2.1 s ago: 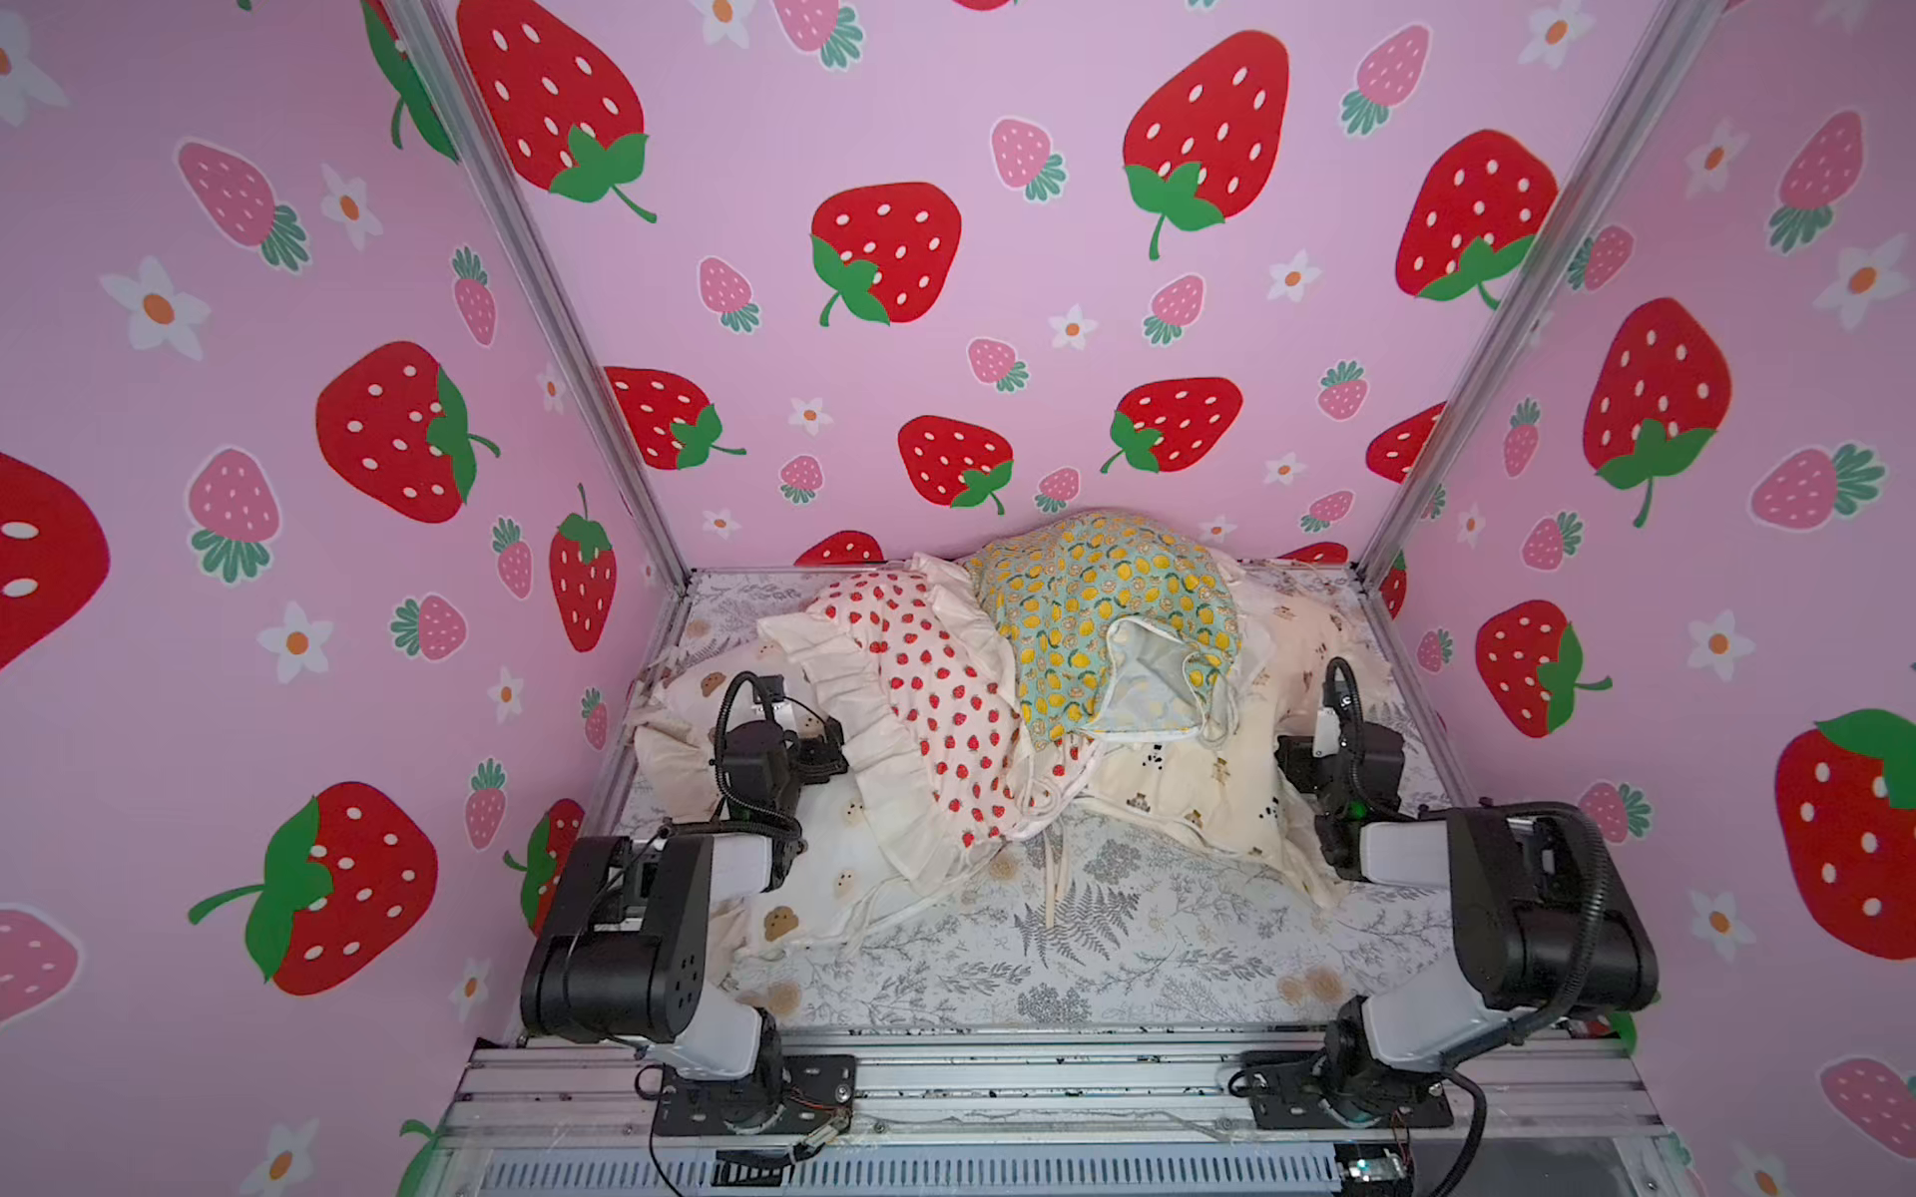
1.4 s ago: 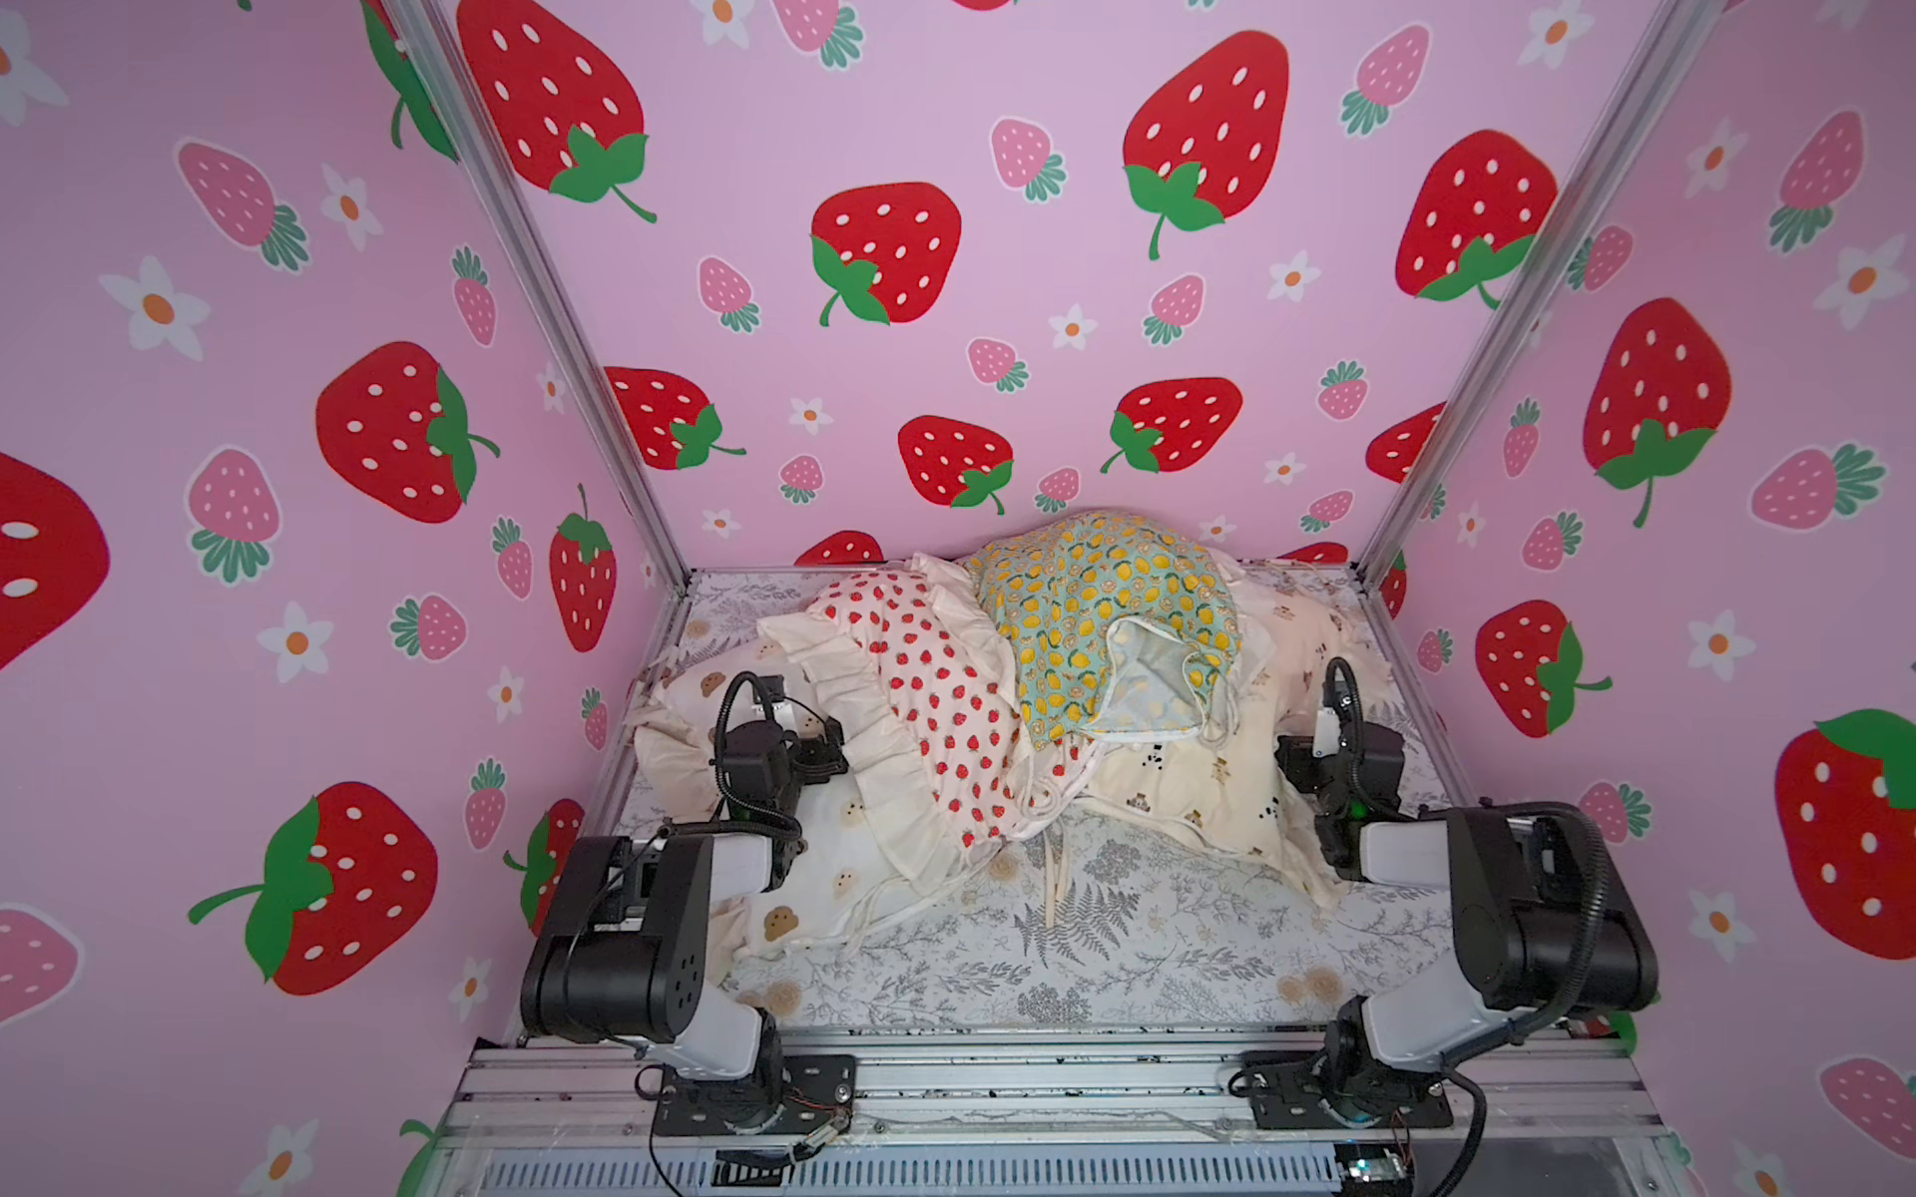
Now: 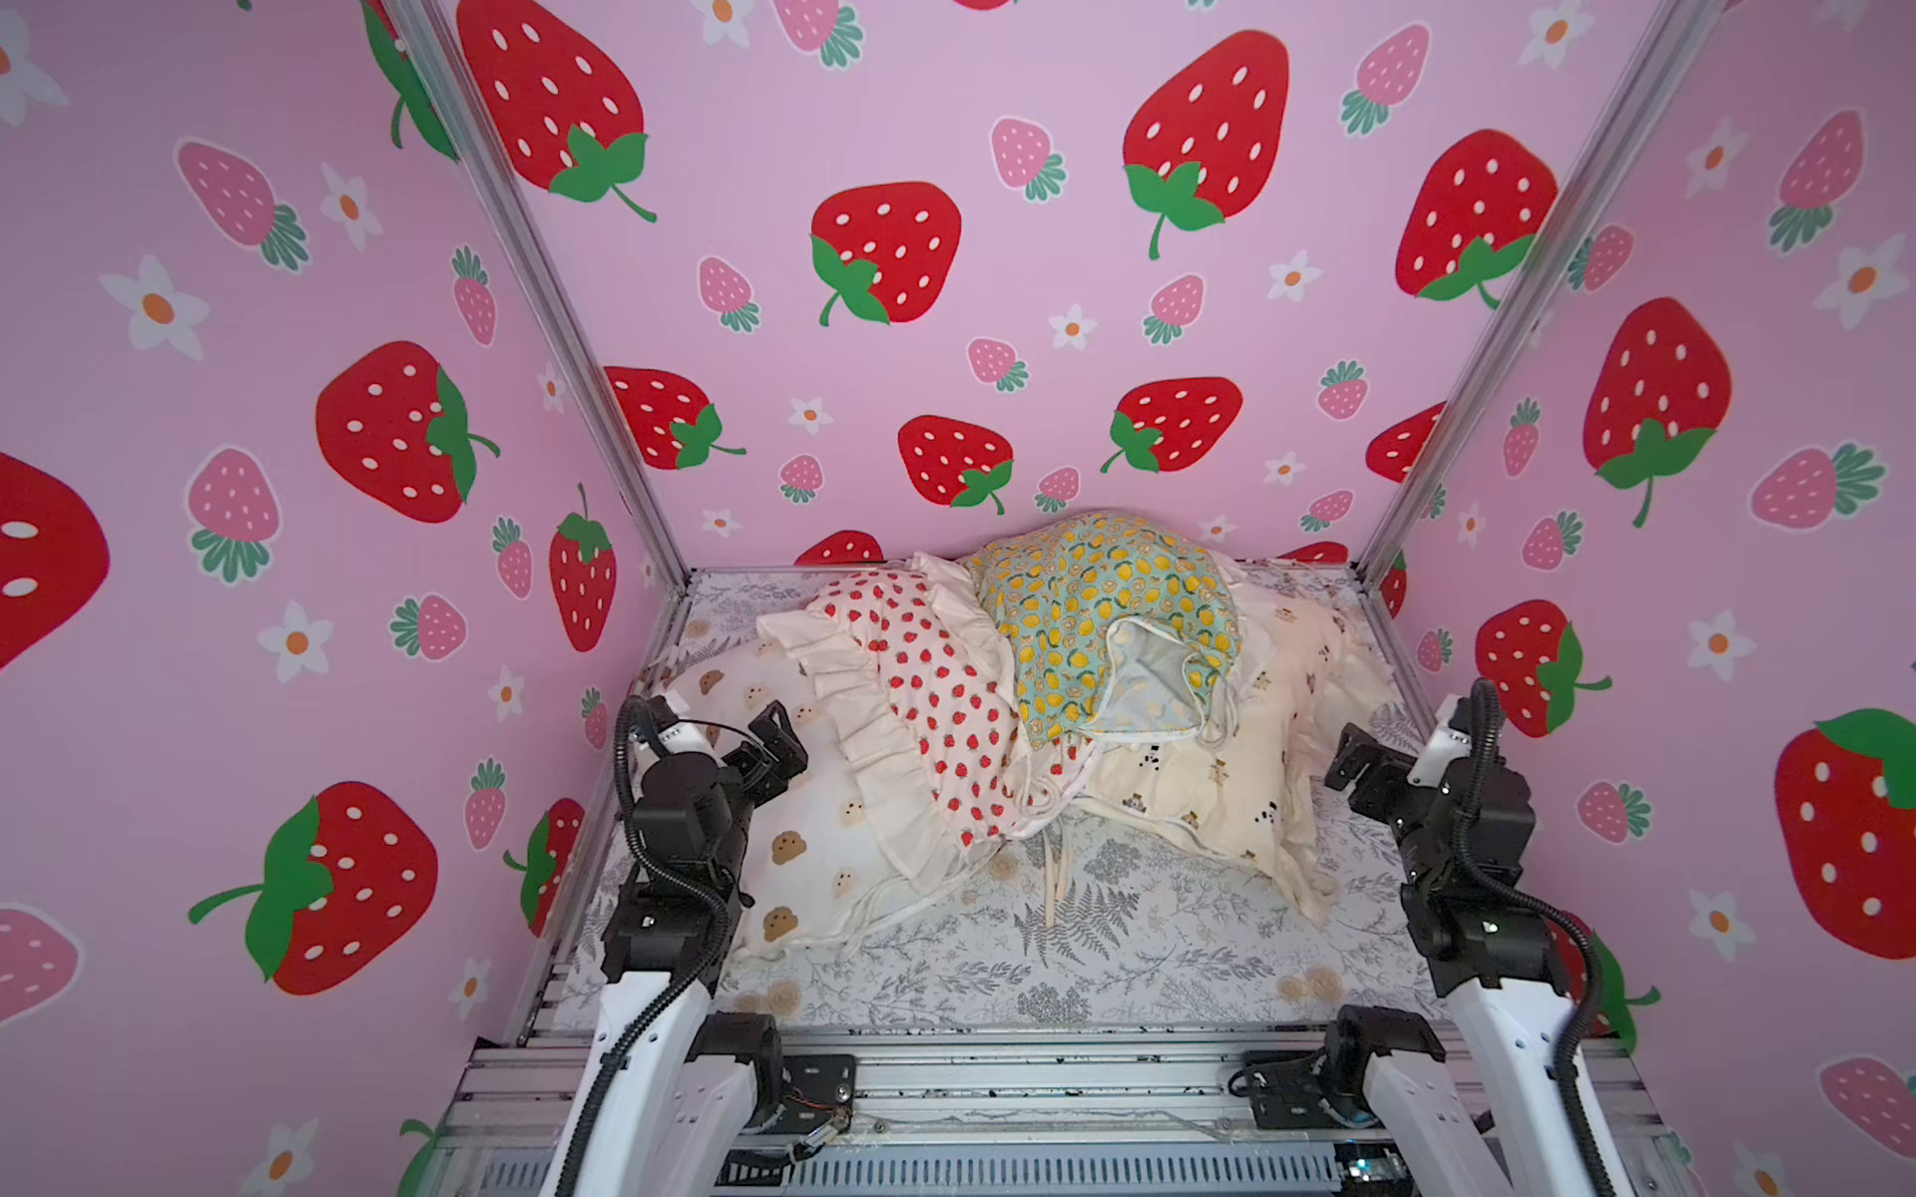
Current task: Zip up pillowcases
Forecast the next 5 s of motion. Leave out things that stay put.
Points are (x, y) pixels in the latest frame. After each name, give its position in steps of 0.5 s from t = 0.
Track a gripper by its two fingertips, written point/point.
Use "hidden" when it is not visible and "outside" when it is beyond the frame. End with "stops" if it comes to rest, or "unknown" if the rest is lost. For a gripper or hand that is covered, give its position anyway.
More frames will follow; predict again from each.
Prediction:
robot's left gripper: (713, 743)/(777, 706) (865, 763)/(915, 731) (1006, 743)/(1055, 721) (1029, 732)/(1067, 712) (1046, 711)/(1058, 703) stops
robot's right gripper: (1344, 728)/(1427, 759) (1211, 770)/(1284, 780) (1124, 791)/(1189, 783) (1113, 776)/(1161, 767) (1099, 775)/(1135, 764) (1077, 770)/(1101, 763) (1070, 750)/(1089, 747) (1062, 747)/(1079, 740) (1056, 737)/(1067, 732) stops

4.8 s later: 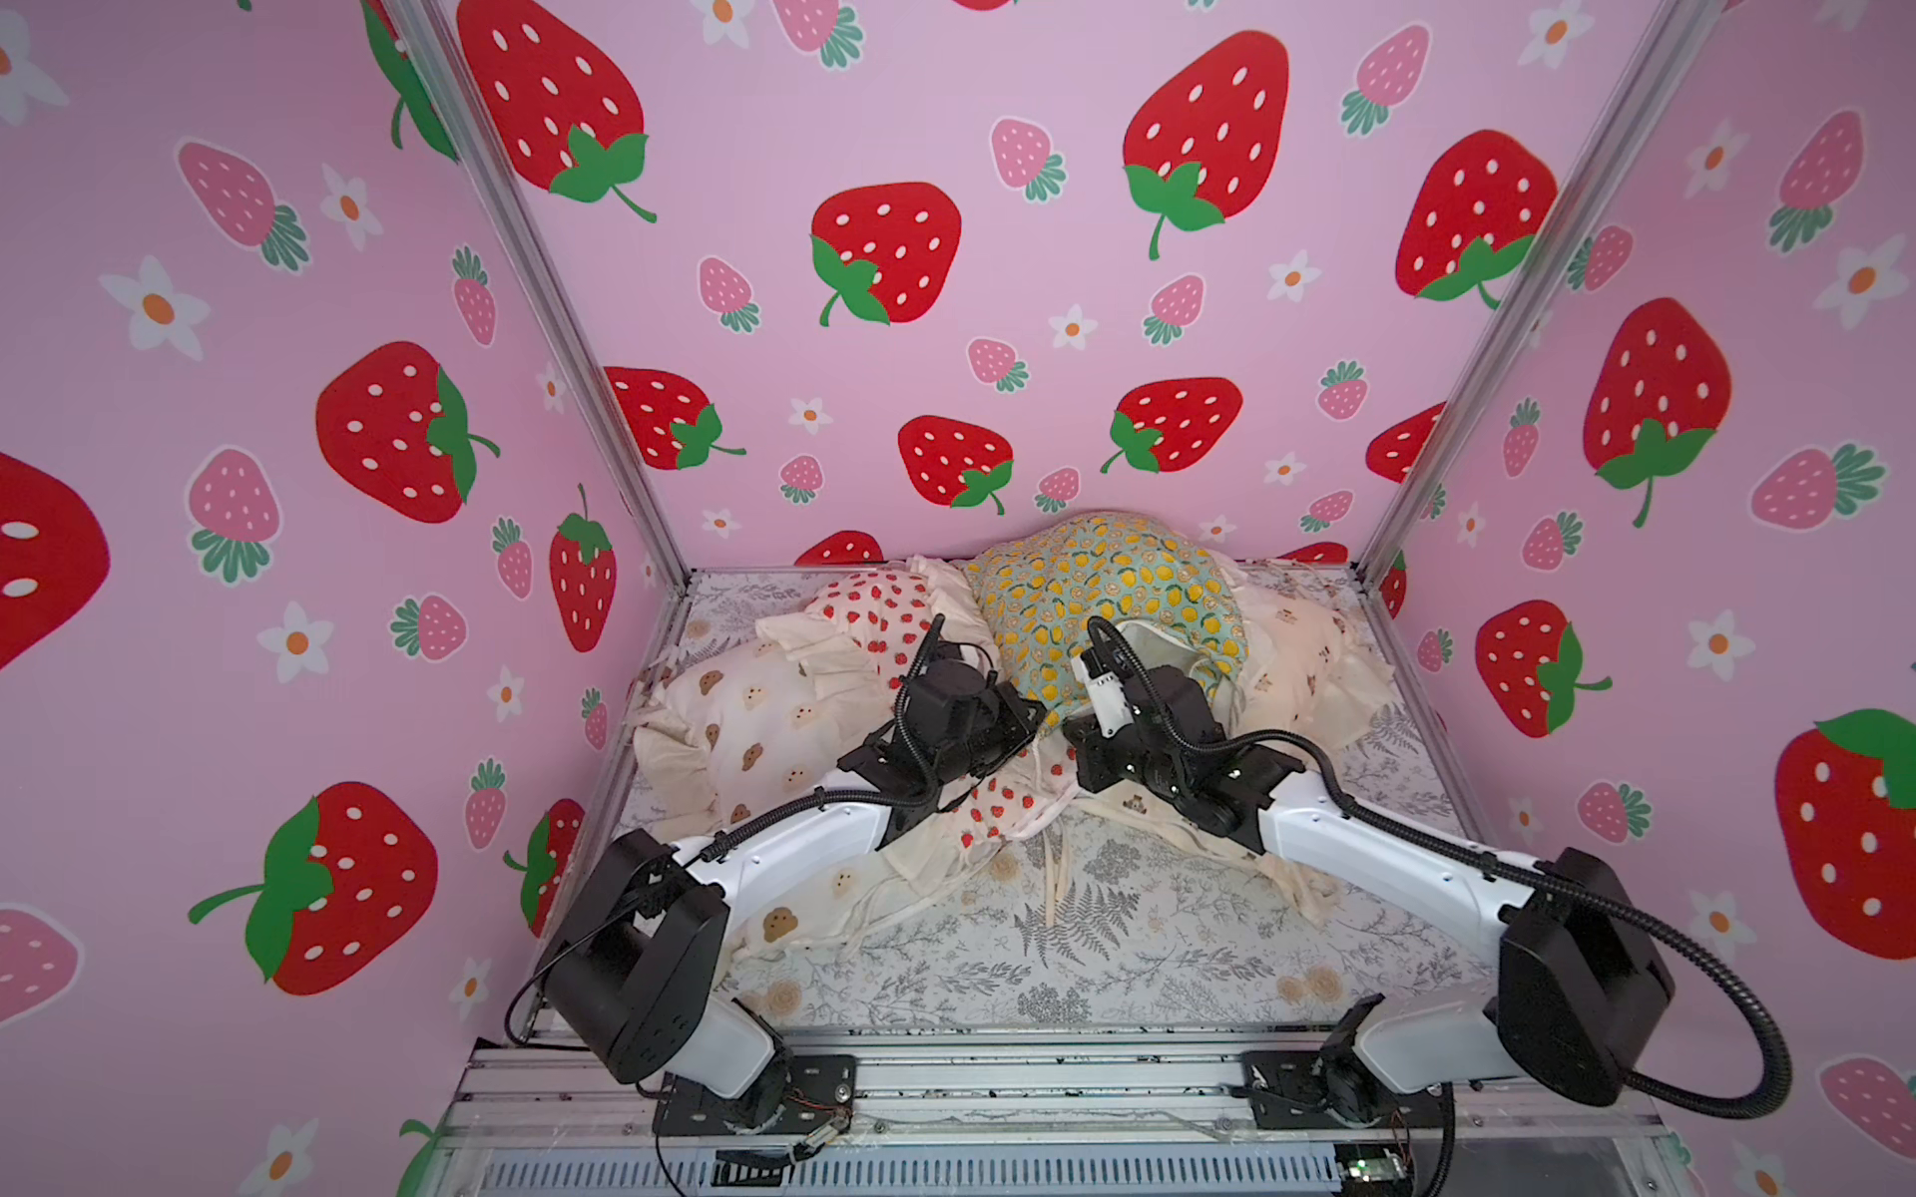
lemon-print pillow: (1099, 619) (1098, 619) (1096, 619) (1077, 619) (1075, 622) (1072, 628) (1070, 626) (1069, 620) (1067, 607) (1120, 587) (1206, 641)
robot's left gripper: (1049, 701)/(1049, 700) (1043, 696)/(1044, 695) (1024, 684)/(1025, 684) (969, 672)/(970, 671) (938, 668)/(939, 667) (970, 670)/(971, 670) (987, 657)/(988, 656) (993, 654)/(993, 653) (990, 654)/(991, 653) (978, 662)/(1002, 641) (980, 683)/(1012, 666)
robot's right gripper: (1063, 731)/(1064, 730) (1064, 732)/(1066, 731) (1081, 728)/(1082, 728) (1127, 725)/(1129, 725) (1206, 722)/(1208, 722) (1168, 734)/(1193, 731) (1086, 751)/(1141, 713) (1044, 722)/(1095, 684) (1074, 663)/(1077, 661) (1192, 553)/(1195, 553) (1452, 547)/(1456, 548)

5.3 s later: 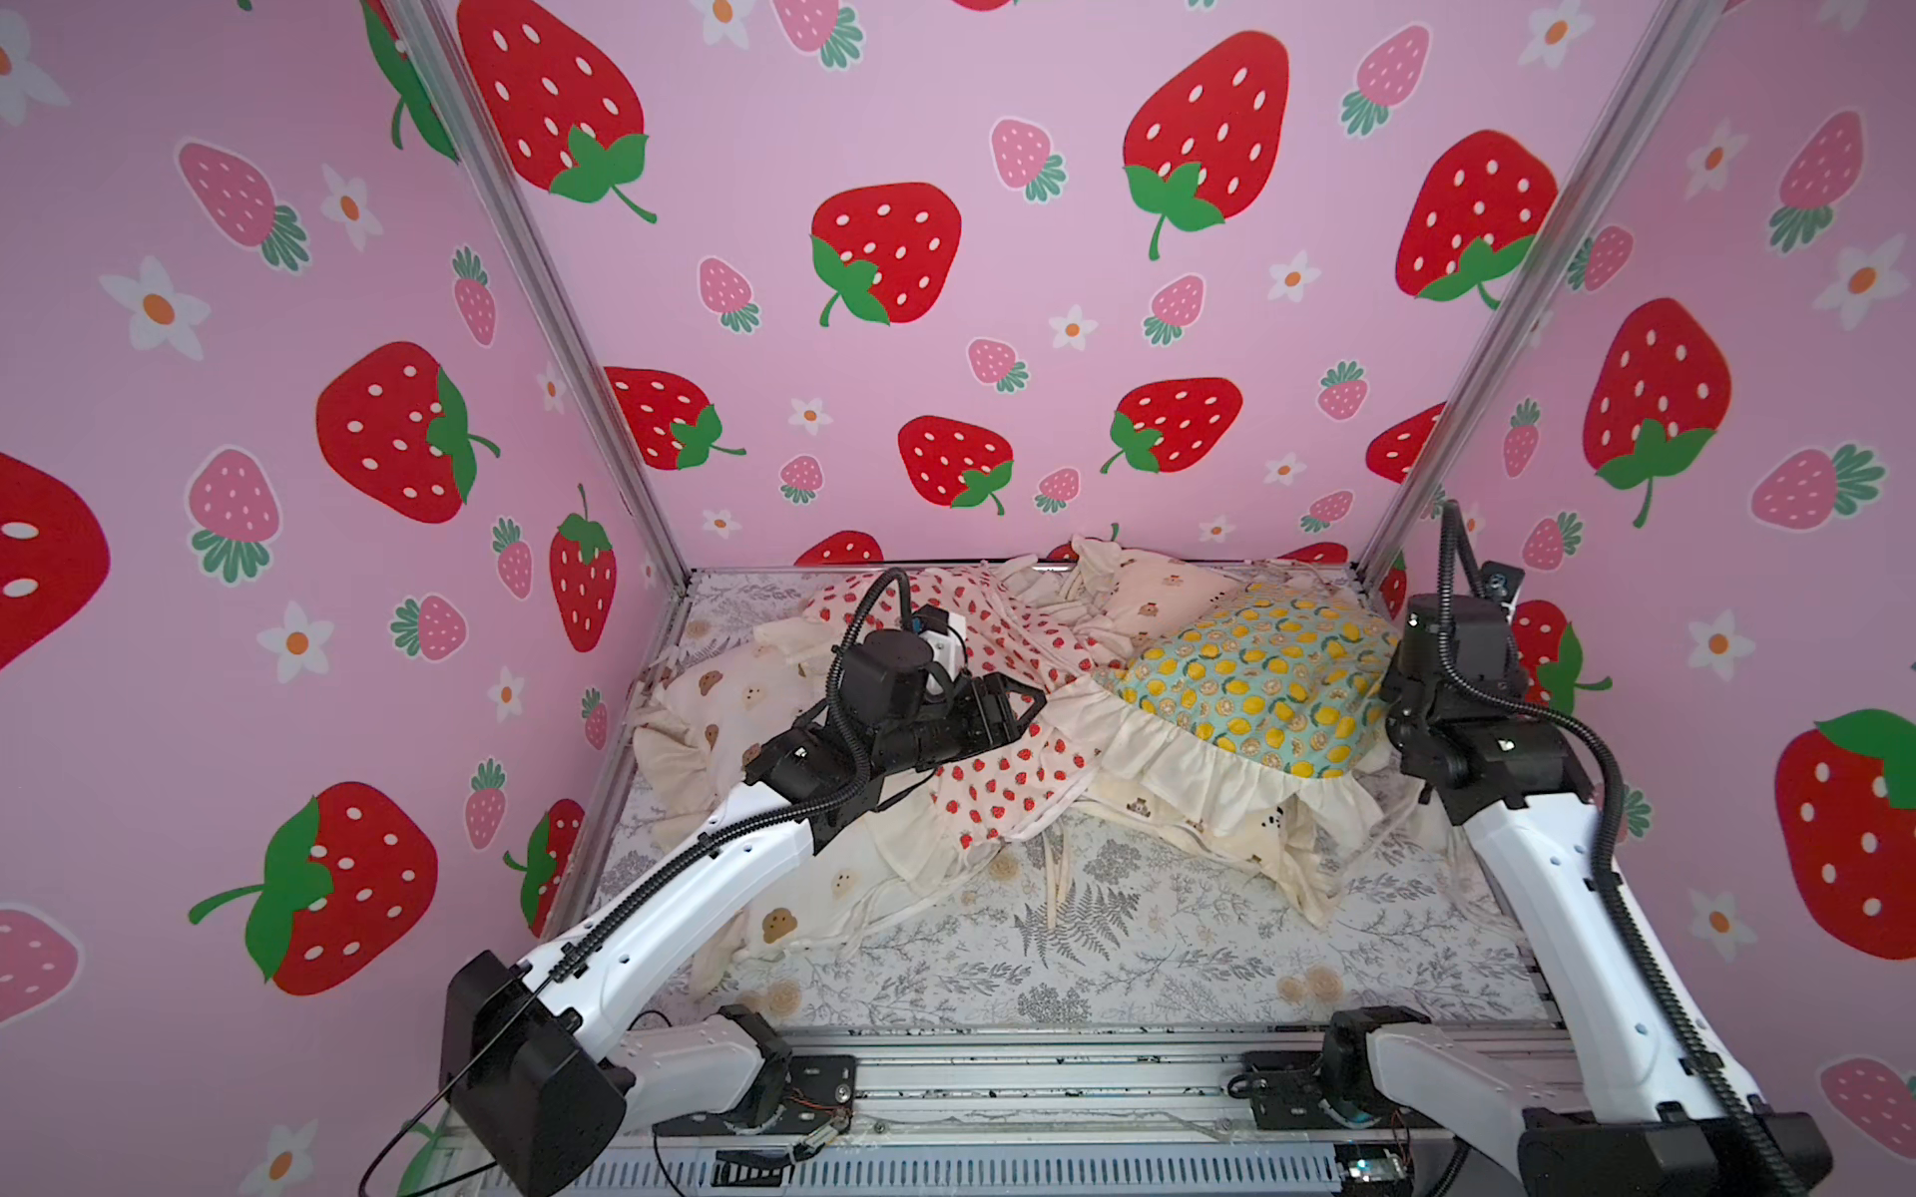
lemon-print pillow: (1251, 697) (1254, 724) (1272, 734) (1292, 742) (1329, 761) (1388, 794) (1380, 801) (1378, 793) (1373, 779) stops
strawberry-print pillow: (970, 700) (970, 700) (970, 700) (970, 700) (968, 699) (962, 696) (945, 691) (936, 693) (925, 696) (914, 699) (908, 702)
robot's left gripper: (1010, 703)/(1044, 691) (1013, 711)/(1049, 699) (1011, 709)/(1049, 697) (1003, 706)/(1042, 695) (1003, 710)/(1043, 700) (1076, 732)/(1116, 727) (1148, 731)/(1186, 729) (1072, 723)/(1105, 718) (986, 743)/(1015, 736) (987, 749)/(1021, 742) (1042, 685)/(1099, 682)
robot's right gripper: (1464, 657)/(1467, 658) (1389, 720)/(1482, 758) (1281, 694)/(1379, 713) (1150, 662)/(1233, 659) (1269, 710)/(1313, 712) (1362, 694)/(1401, 703) (1300, 680)/(1385, 699) (1210, 753)/(1270, 761) (1226, 789)/(1274, 798) (1247, 779)/(1308, 792) (1226, 766)/(1293, 782)

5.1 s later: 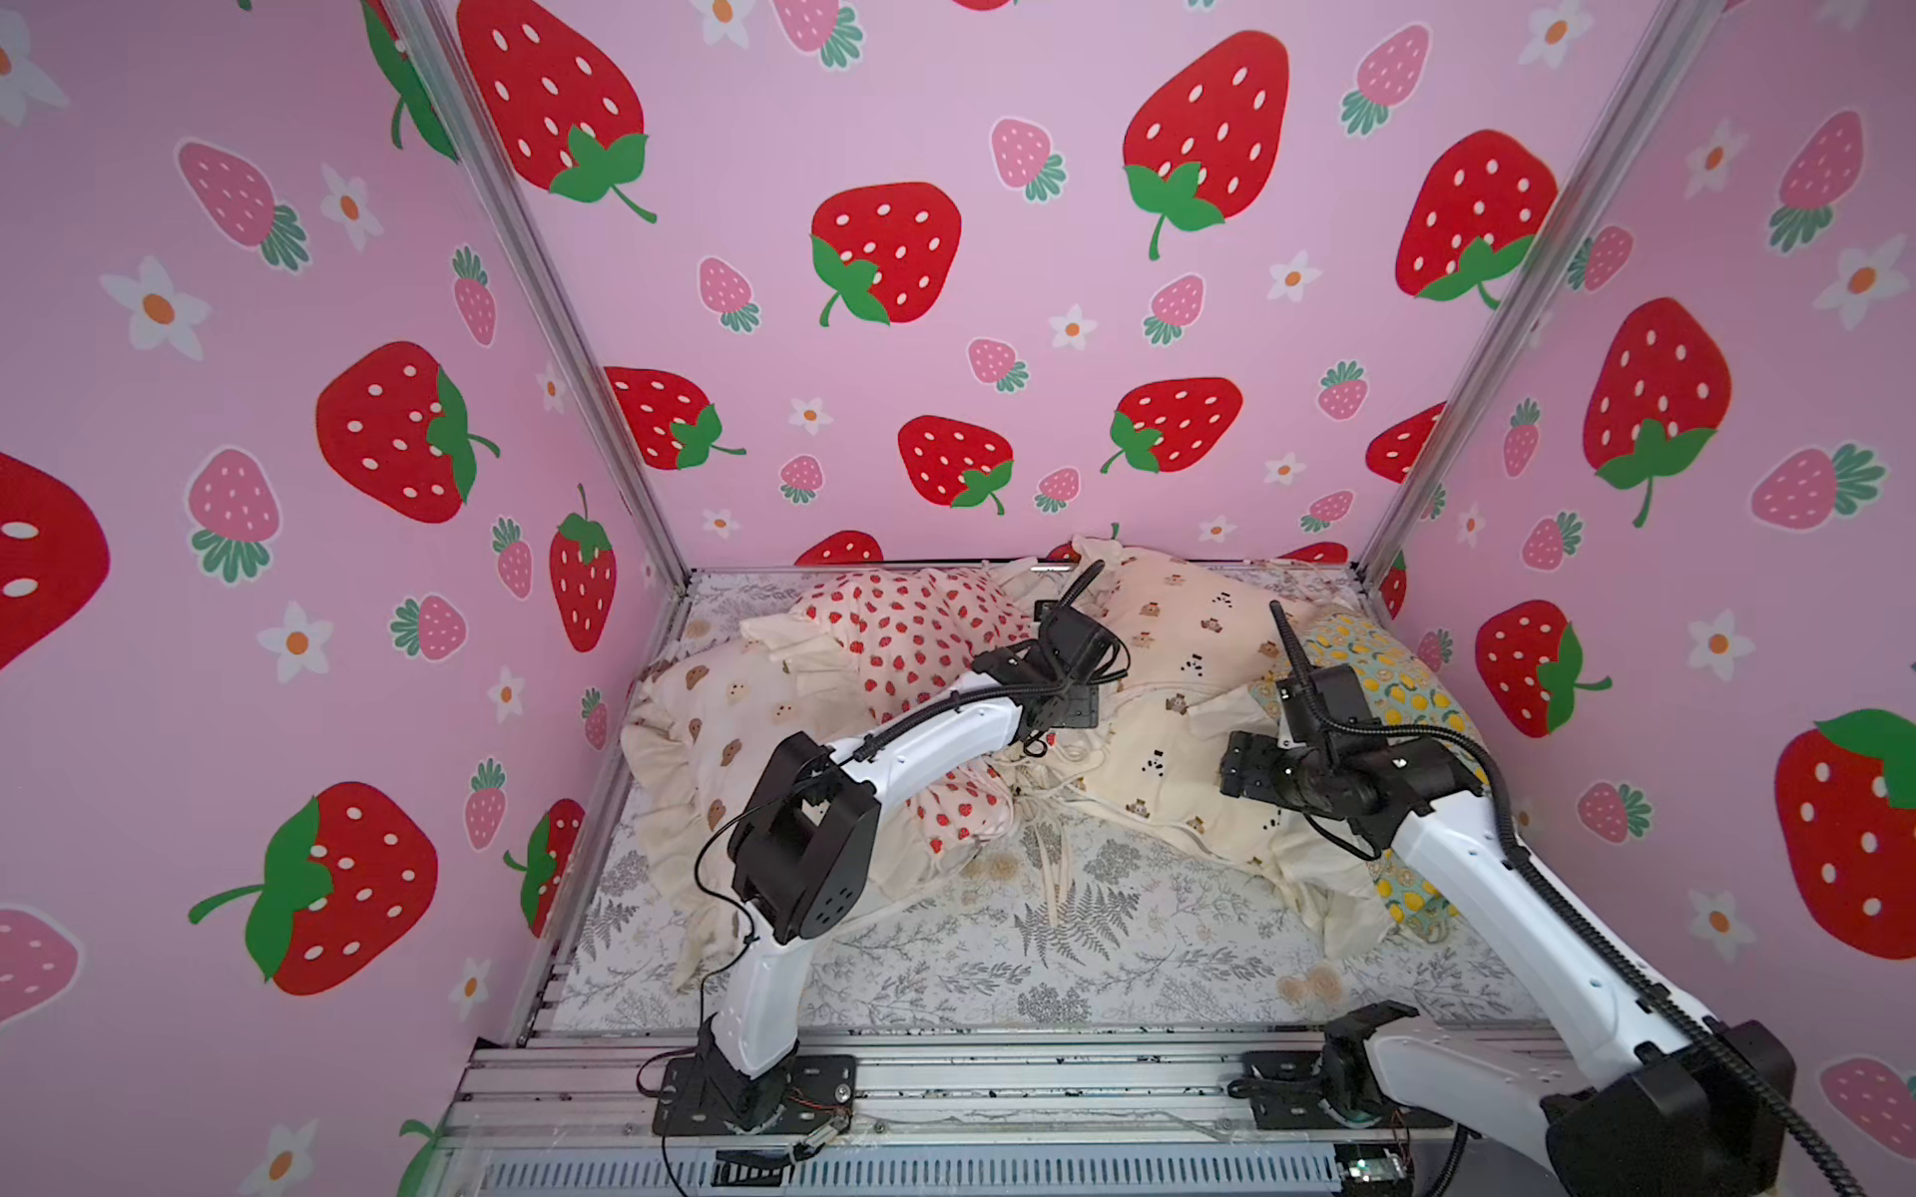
robot's left gripper: (1038, 691)/(1092, 690) (975, 733)/(993, 733) (927, 755)/(947, 754) (945, 755)/(970, 751) (983, 716)/(1029, 712) (1022, 721)/(1054, 716) (984, 729)/(1015, 721) (969, 709)/(1010, 691) (1030, 733)/(1065, 709) (1046, 715)/(1064, 703) (1052, 704)/(1055, 702)
robot's right gripper: (1224, 765)/(1291, 781) (1147, 769)/(1219, 775) (1108, 756)/(1177, 767) (1138, 755)/(1169, 760) (1173, 737)/(1175, 738) (1199, 707)/(1201, 708) (1211, 684)/(1213, 685) (1175, 681)/(1177, 682) (1166, 688)/(1168, 688) (1165, 693)/(1167, 694) (1162, 701)/(1182, 705)

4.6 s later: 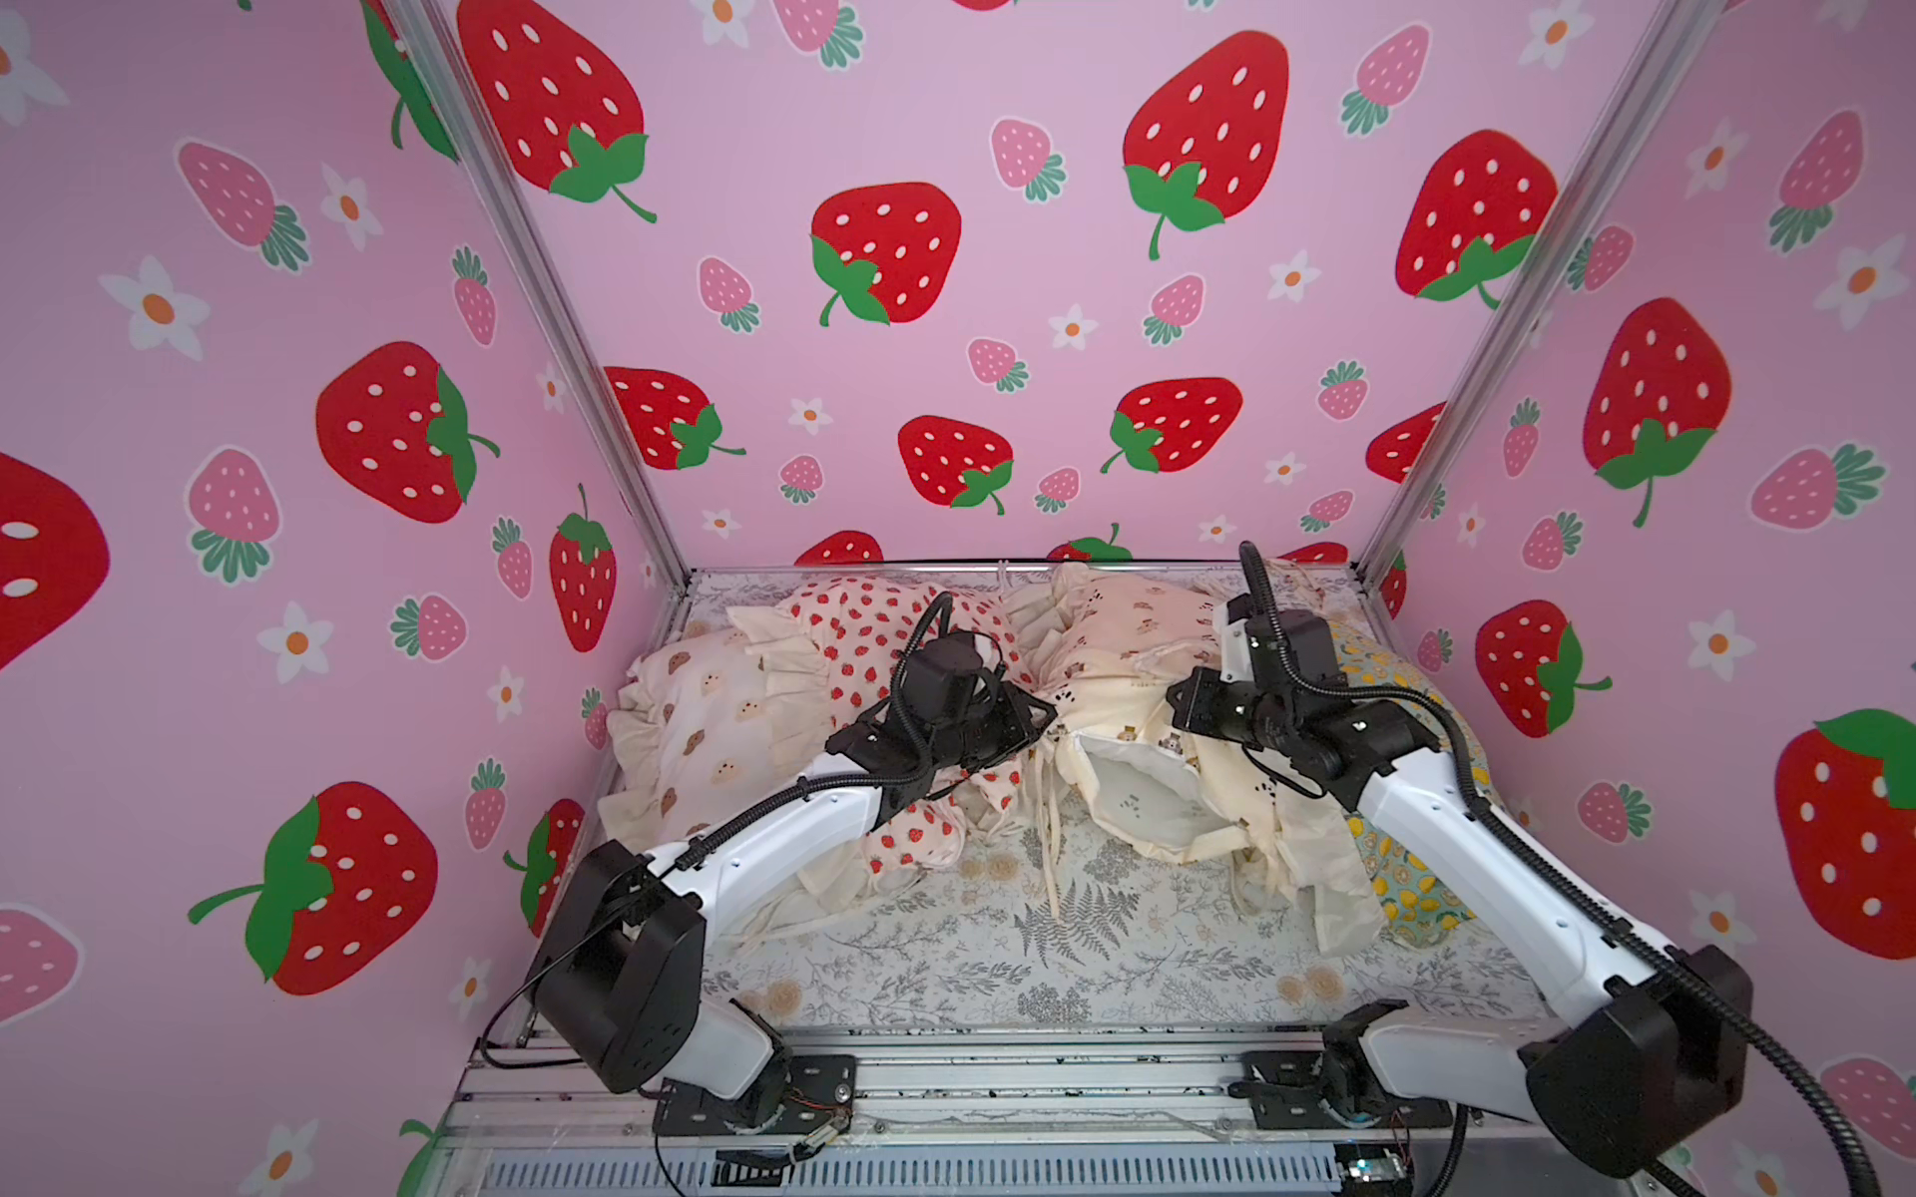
lemon-print pillow: (1386, 781) (1386, 781) (1380, 781) (1377, 781) (1377, 784) (1375, 787) (1360, 799) (1339, 802) (1328, 814) (1330, 827) (1334, 828)
cream panda-print pillow: (1179, 718) (1174, 726) (1169, 725) (1165, 721) (1165, 721) (1160, 714) (1101, 640) (962, 632) (929, 634) stops
robot's left gripper: (1048, 712)/(1060, 704) (1051, 701)/(1054, 700) (1051, 696)/(1054, 694) (1048, 685)/(1050, 683) (1044, 689)/(1046, 686) (1041, 676)/(1043, 674) (1034, 631)/(1037, 629) (971, 667)/(973, 665) (948, 698)/(950, 695) stops
robot's right gripper: (1166, 695)/(1167, 695) (1156, 704)/(1185, 709) (1114, 746)/(1158, 748) (1064, 755)/(1091, 761) (1073, 750)/(1096, 759) (1171, 781)/(1206, 798) (1132, 740)/(1161, 752) (1101, 664)/(1132, 674) (1061, 741)/(1095, 743) (1097, 712)/(1156, 721) (1140, 627)/(1198, 649)

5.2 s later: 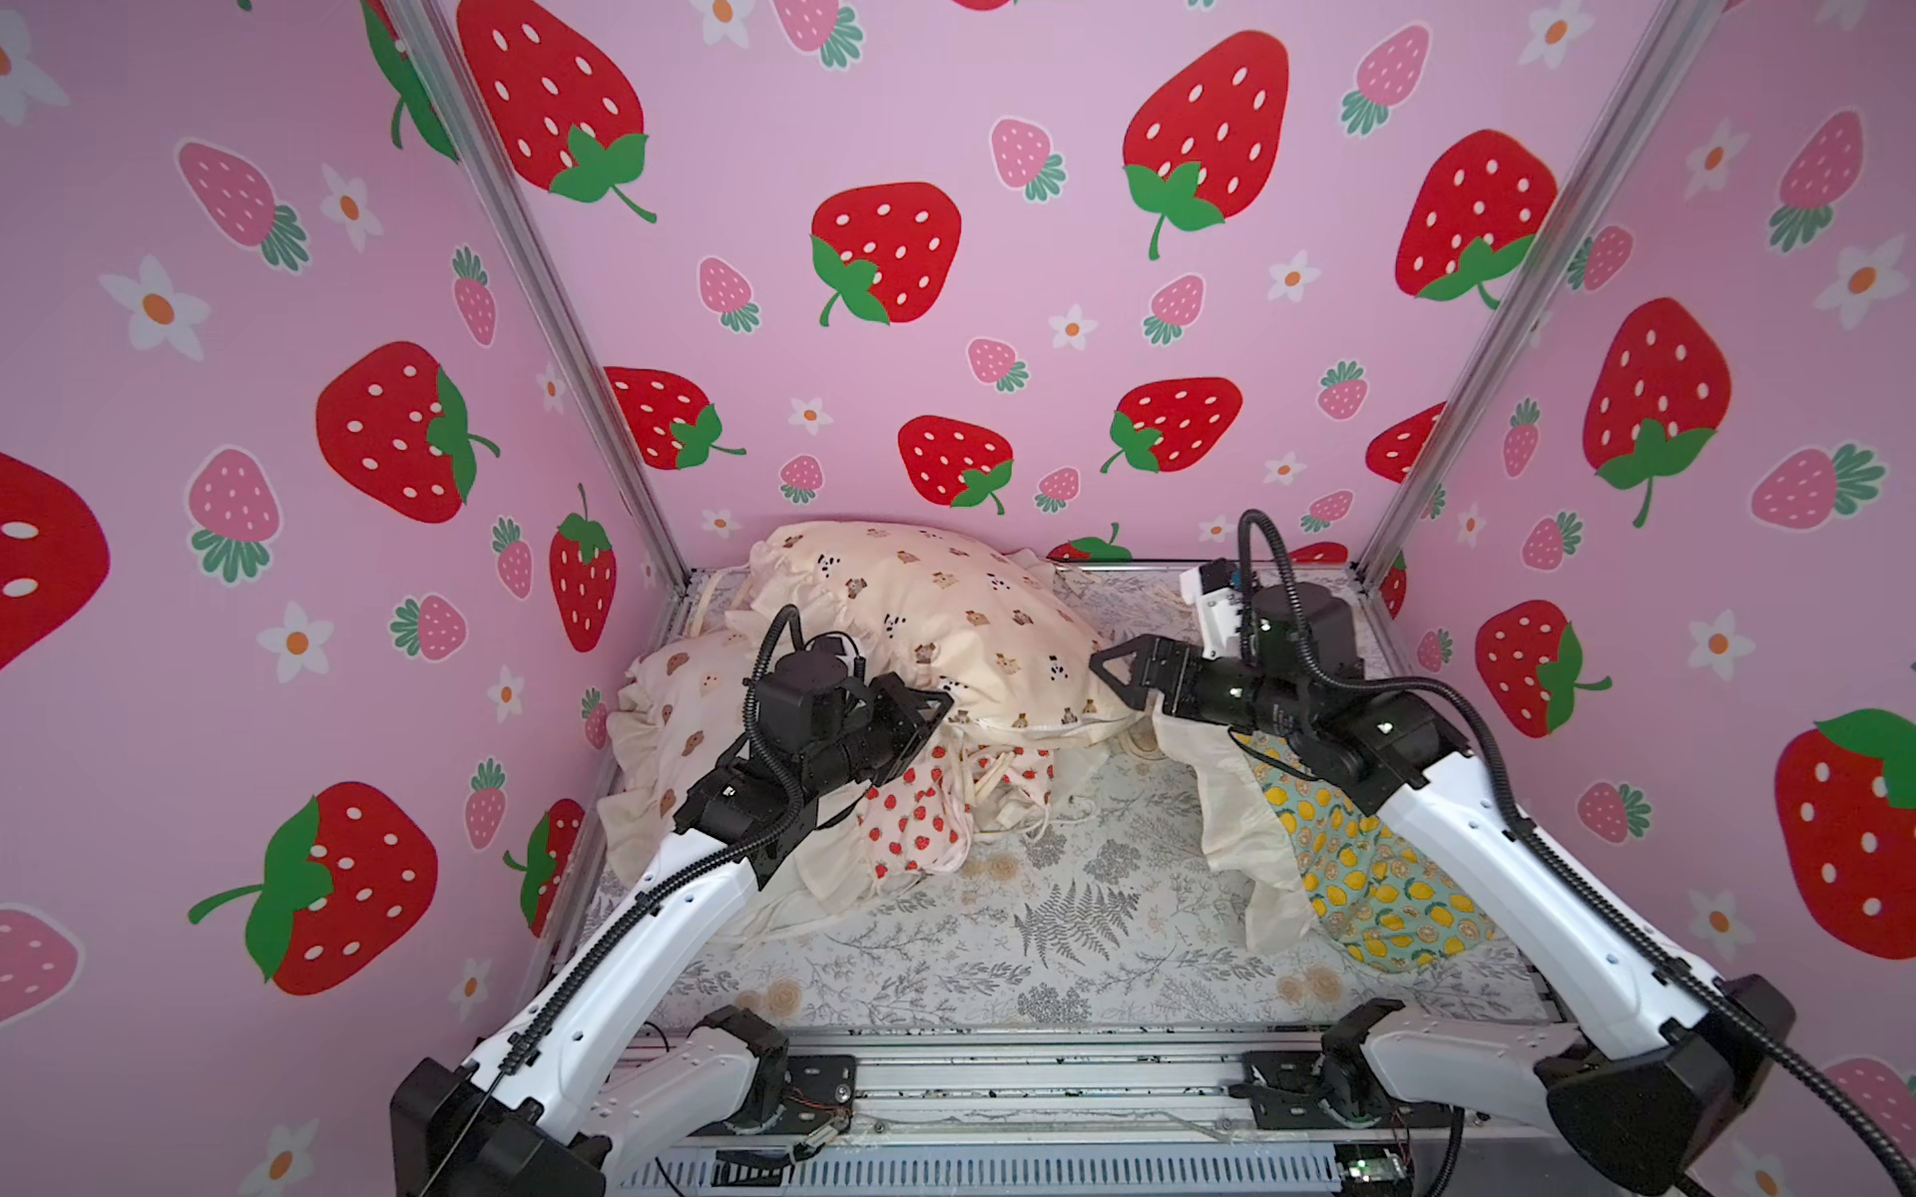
lemon-print pillow: (1335, 826) (1317, 815) (1302, 808) stops
robot's right gripper: (1090, 663)/(1144, 676) (1022, 733)/(1049, 732) (990, 747)/(1010, 747) (985, 733)/(1001, 740) (977, 734)/(987, 741) (976, 729)/(984, 736) (980, 733)/(986, 739) (980, 723)/(988, 736) stops

